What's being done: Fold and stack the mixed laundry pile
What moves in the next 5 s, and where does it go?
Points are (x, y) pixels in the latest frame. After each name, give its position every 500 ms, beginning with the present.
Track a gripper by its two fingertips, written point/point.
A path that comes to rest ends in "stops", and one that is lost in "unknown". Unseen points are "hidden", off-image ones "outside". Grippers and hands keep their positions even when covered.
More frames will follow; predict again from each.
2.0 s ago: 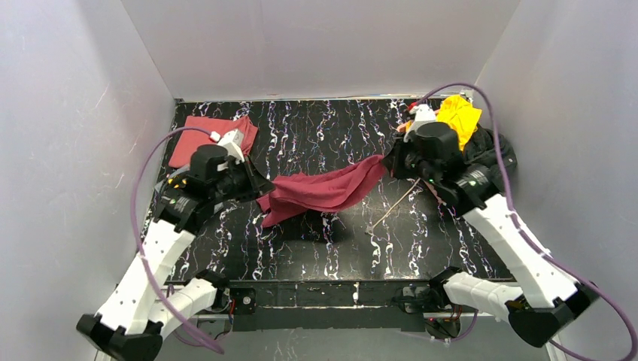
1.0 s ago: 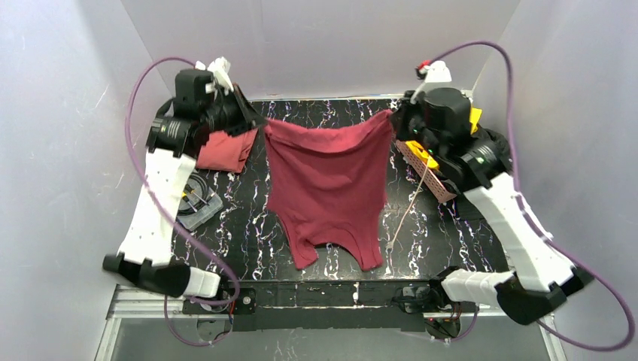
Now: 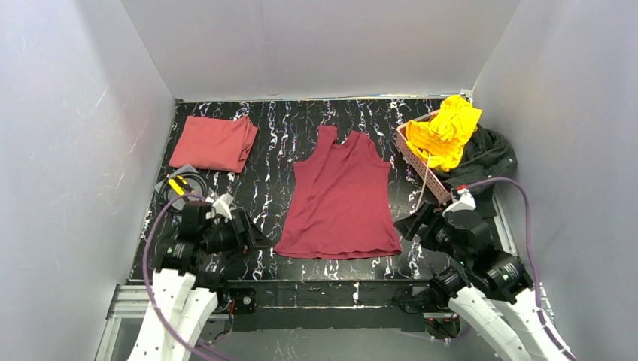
dark red tank top: (340, 199) (340, 199) (340, 199) (340, 199) (338, 201) (334, 208) (330, 215) (328, 219) stops
robot's left gripper: (257, 251)/(272, 243) (255, 209)/(272, 202) (257, 181)/(272, 176) (250, 181)/(267, 176) (249, 181)/(266, 175) (256, 186)/(271, 180) (262, 200)/(276, 192) (277, 193)/(285, 189) (271, 195)/(279, 193) (277, 196)/(277, 196) (268, 191)/(268, 191)
robot's right gripper: (394, 222)/(415, 230) (377, 210)/(397, 213) (325, 231)/(339, 227) (270, 240)/(279, 236) (280, 243)/(289, 239) (274, 249)/(274, 249) (275, 274)/(275, 274) (276, 276)/(276, 276) (276, 275)/(276, 275) (275, 275)/(275, 275) (272, 273)/(272, 273)

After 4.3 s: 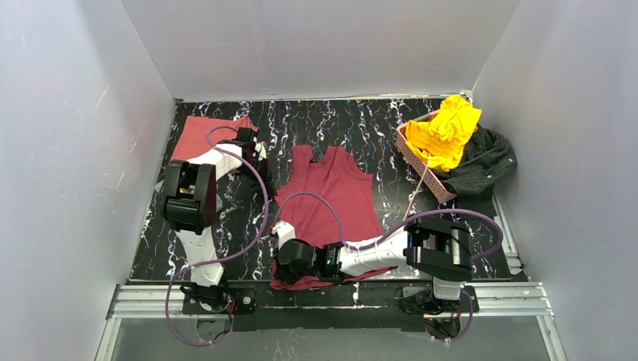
robot's left gripper: (276, 196)/(277, 195) (267, 193)/(267, 193) (272, 184)/(272, 184) (303, 179)/(303, 179) (308, 185)/(308, 185) (311, 185)/(315, 184) (300, 166)/(312, 165) (286, 165)/(299, 163) (289, 159)/(300, 157) (293, 155)/(293, 155) (286, 155)/(286, 155)
robot's right gripper: (276, 275)/(276, 275) (266, 275)/(266, 275) (290, 272)/(290, 272) (306, 270)/(306, 270) (314, 270)/(314, 270) (319, 267)/(323, 267) (317, 257)/(334, 255) (322, 263)/(332, 261) (330, 267)/(335, 266) stops

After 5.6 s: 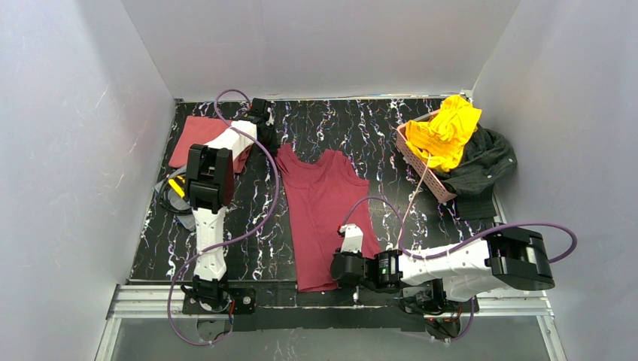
robot's left gripper: (274, 155)/(274, 155) (275, 152)/(275, 152) (288, 142)/(288, 142) (280, 152)/(280, 152) (275, 152)/(275, 152) (268, 149)/(284, 147) (268, 188)/(284, 182) (295, 223)/(304, 220) (304, 249)/(309, 248) (301, 255)/(306, 254) (300, 257)/(304, 256)
robot's right gripper: (334, 275)/(334, 275) (333, 279)/(333, 279) (333, 279)/(333, 279) (335, 279)/(335, 279) (316, 251)/(335, 247) (317, 209)/(332, 205) (302, 194)/(313, 190) (300, 188)/(308, 185) (306, 184)/(306, 184) (315, 180)/(315, 180) (320, 180)/(320, 180)

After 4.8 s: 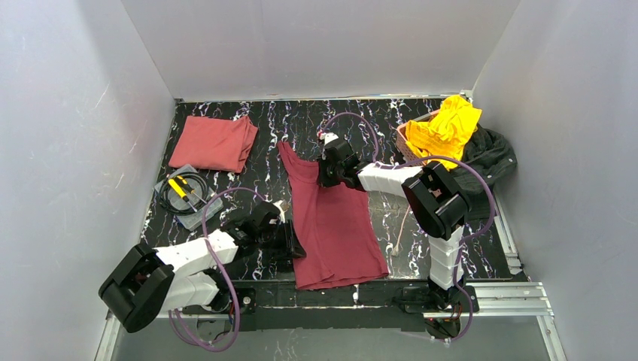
robot's left gripper: (301, 257)/(305, 256) (298, 257)/(308, 256) (316, 227)/(327, 226) (348, 201)/(360, 200) (359, 198)/(370, 199) (360, 190)/(370, 192) (364, 186)/(373, 189) (365, 187)/(365, 187) (356, 180)/(356, 180) (330, 184)/(330, 184) (322, 179)/(322, 179)
robot's right gripper: (319, 180)/(319, 180) (313, 181)/(328, 177) (355, 188)/(379, 186) (382, 255)/(397, 258) (377, 265)/(389, 268) (376, 266)/(388, 268) (376, 268)/(389, 270) (383, 269)/(383, 269) (374, 257)/(374, 257) (349, 269)/(349, 269) (337, 270)/(337, 270)

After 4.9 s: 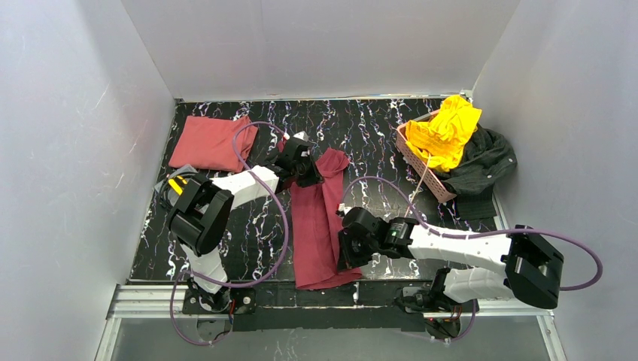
robot's left gripper: (322, 179)/(322, 179) (319, 180)/(319, 180) (304, 173)/(317, 170) (295, 198)/(311, 194) (327, 216)/(339, 216) (337, 237)/(348, 240) (336, 243)/(347, 246) (326, 249)/(338, 251) (307, 230)/(326, 229) (306, 201)/(324, 197) (325, 186)/(341, 186)
robot's right gripper: (338, 269)/(338, 269) (331, 274)/(331, 274) (319, 251)/(342, 244) (347, 227)/(367, 225) (346, 170)/(362, 175) (328, 153)/(342, 160) (320, 141)/(324, 143) (322, 135)/(326, 136) (326, 144)/(340, 143) (327, 174)/(338, 172) (346, 178)/(359, 179)

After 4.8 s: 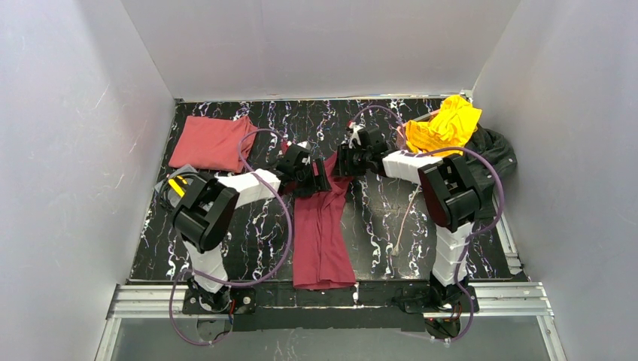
dark red tank top: (320, 218) (327, 216) (334, 214) (340, 212) (335, 210) (321, 208) stops
robot's left gripper: (313, 193)/(330, 190) (338, 182)/(350, 186) (325, 182)/(342, 184) (318, 245)/(335, 242) (300, 245)/(316, 237) (257, 221)/(276, 213) (268, 224)/(285, 216) (267, 236)/(283, 227) (264, 236)/(279, 225) (262, 236)/(277, 225) (257, 238)/(274, 228)
robot's right gripper: (333, 174)/(345, 173) (370, 201)/(385, 204) (370, 202)/(390, 201) (363, 222)/(381, 222) (363, 219)/(382, 220) (368, 214)/(393, 214) (380, 208)/(399, 211) (376, 210)/(393, 213) (388, 190)/(389, 190) (387, 197)/(405, 199) (341, 226)/(353, 226)

